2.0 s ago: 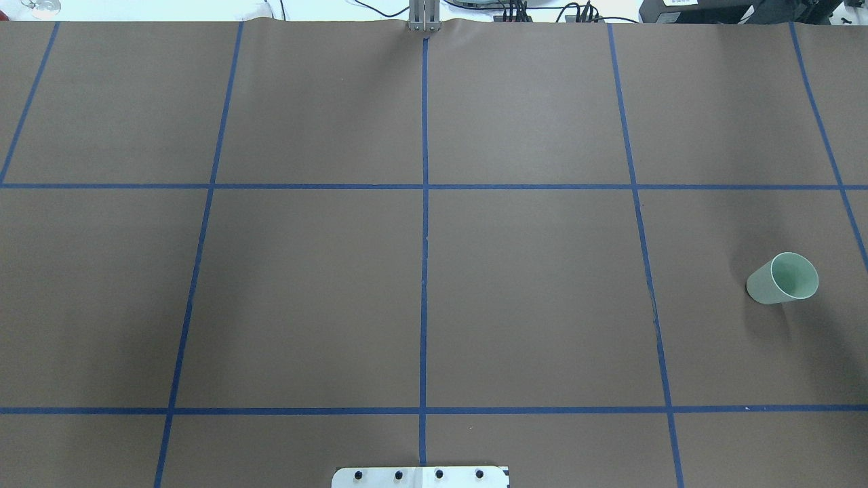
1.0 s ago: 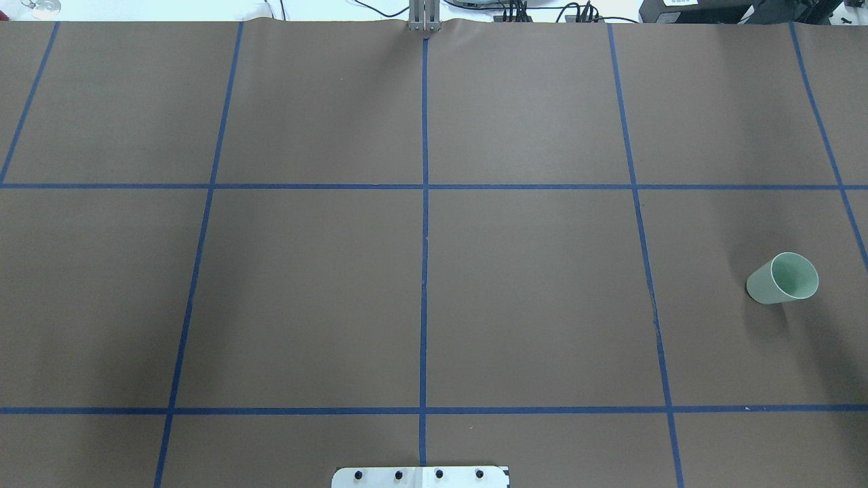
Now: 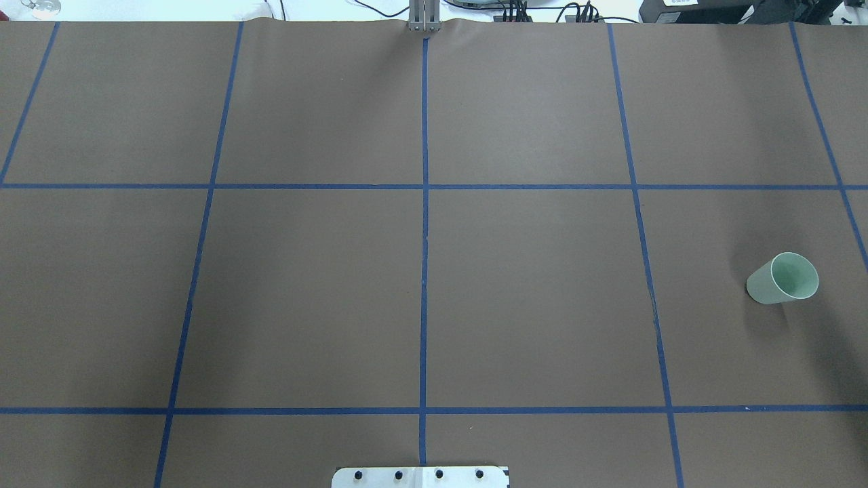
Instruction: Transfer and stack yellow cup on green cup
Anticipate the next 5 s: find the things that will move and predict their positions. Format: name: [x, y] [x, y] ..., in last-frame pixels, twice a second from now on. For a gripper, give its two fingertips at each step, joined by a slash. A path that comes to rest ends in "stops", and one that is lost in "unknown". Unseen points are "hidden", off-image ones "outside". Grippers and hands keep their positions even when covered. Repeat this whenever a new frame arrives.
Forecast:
robot's right gripper: outside outside outside outside [864, 215]/outside [858, 217]/outside [859, 220]/outside stops

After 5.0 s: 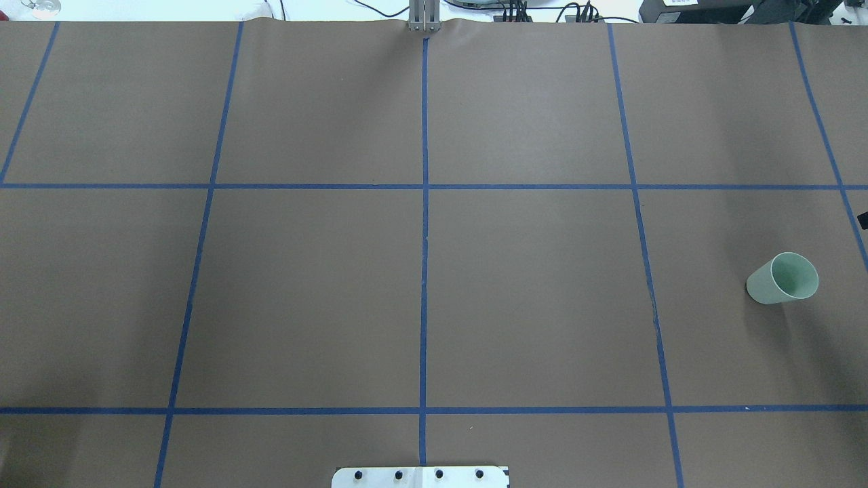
yellow cup: hidden hidden hidden hidden hidden hidden hidden [289, 65] [369, 94] [371, 141] [376, 159]
robot's left gripper: outside outside outside outside outside outside [140, 91]/[182, 88] [295, 86]/[335, 94] [361, 109]/[399, 123] [370, 149]/[397, 175] [372, 173]/[393, 203]
robot's right gripper: [860, 223]/outside [859, 224]/outside [856, 222]/outside [852, 220]/outside [842, 214]/outside [832, 215]/outside [820, 204]/[867, 197] [811, 195]/[857, 187] [796, 177]/[842, 170] [768, 160]/[812, 153] [721, 153]/[767, 152]

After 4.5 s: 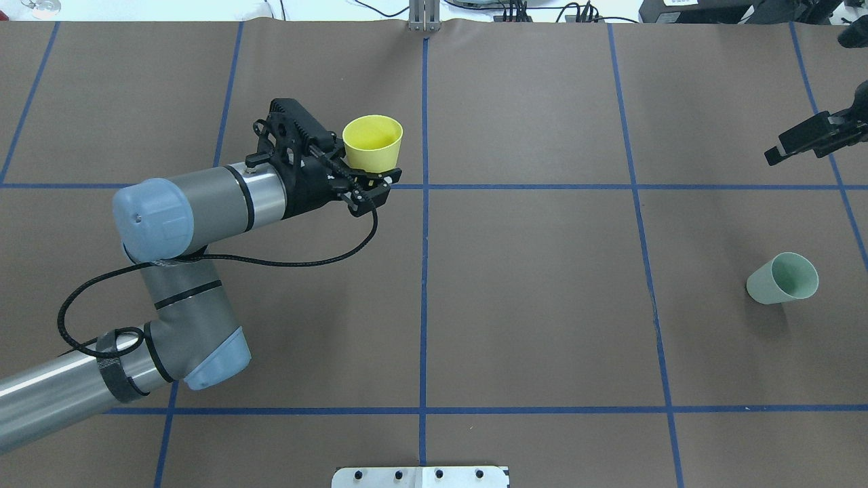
yellow cup: [372, 145] [376, 160] [381, 175] [395, 186] [400, 192] [412, 214] [426, 244] [434, 257] [442, 267] [446, 275] [456, 276]
robot's left gripper: [369, 152]/[395, 179] [373, 174]/[395, 204] [382, 179]/[402, 212] [395, 182]/[410, 219] [401, 189]/[416, 226] [416, 220]/[431, 258] [426, 244]/[440, 282] [434, 251]/[447, 290] [442, 262]/[455, 301] [448, 270]/[461, 310] [453, 272]/[465, 313]
robot's right gripper: [765, 160]/[809, 153] [716, 152]/[761, 151] [654, 146]/[702, 152] [579, 155]/[630, 167] [533, 172]/[586, 183] [490, 195]/[543, 201] [457, 219]/[509, 219] [445, 255]/[495, 251] [446, 274]/[482, 270] [450, 278]/[474, 276] [457, 280]/[468, 279]

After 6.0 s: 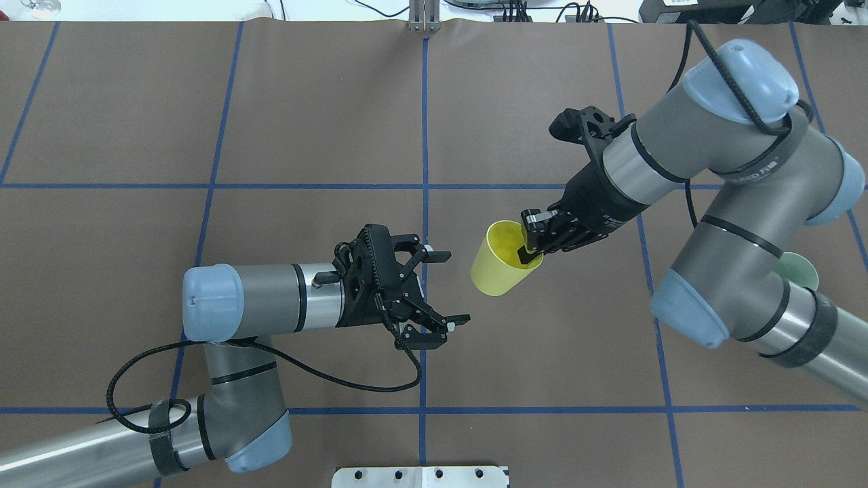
yellow cup: [506, 258] [645, 208] [775, 220] [795, 230] [812, 251] [815, 255] [812, 259] [799, 270] stops
robot's left gripper: [449, 263]/[466, 320] [439, 251]/[459, 307] [418, 217]/[446, 265] [411, 213]/[440, 260] [410, 214]/[439, 261] [409, 214]/[438, 261] [408, 215]/[437, 262] [407, 215]/[436, 262] [336, 160]/[372, 199] [187, 105]/[232, 134] [76, 97]/[128, 113]
robot's right gripper: [521, 259]/[523, 259] [664, 210]/[666, 211] [791, 228]/[793, 229] [818, 245]/[821, 246] [833, 261]/[835, 262] [833, 265]/[836, 266] [832, 266]/[835, 267] [816, 262]/[855, 277] [808, 242]/[862, 263] [814, 221]/[867, 241] [818, 200]/outside

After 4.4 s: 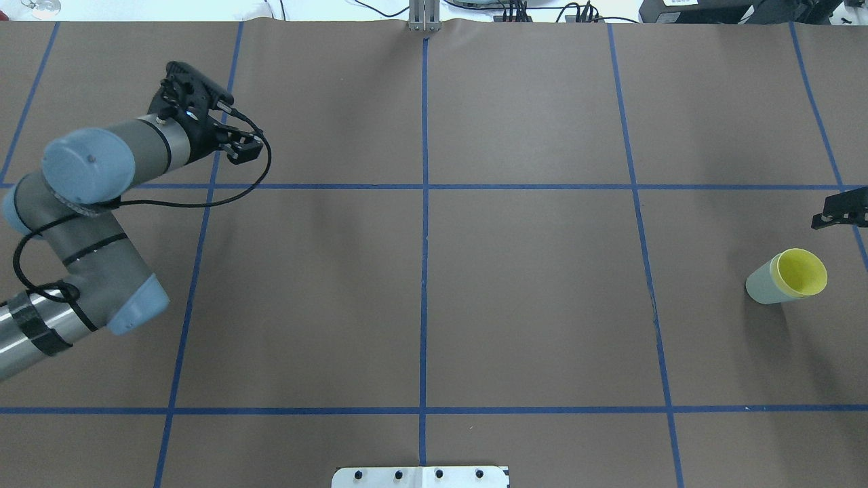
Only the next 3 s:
robot's left gripper: [212, 108]/[256, 138] [101, 101]/[152, 122] outside/[34, 109] outside outside outside outside
robot's right gripper: [813, 225]/[866, 245] [814, 206]/[867, 223] [843, 178]/outside [864, 155]/outside [860, 148]/outside [860, 138]/outside [859, 138]/outside

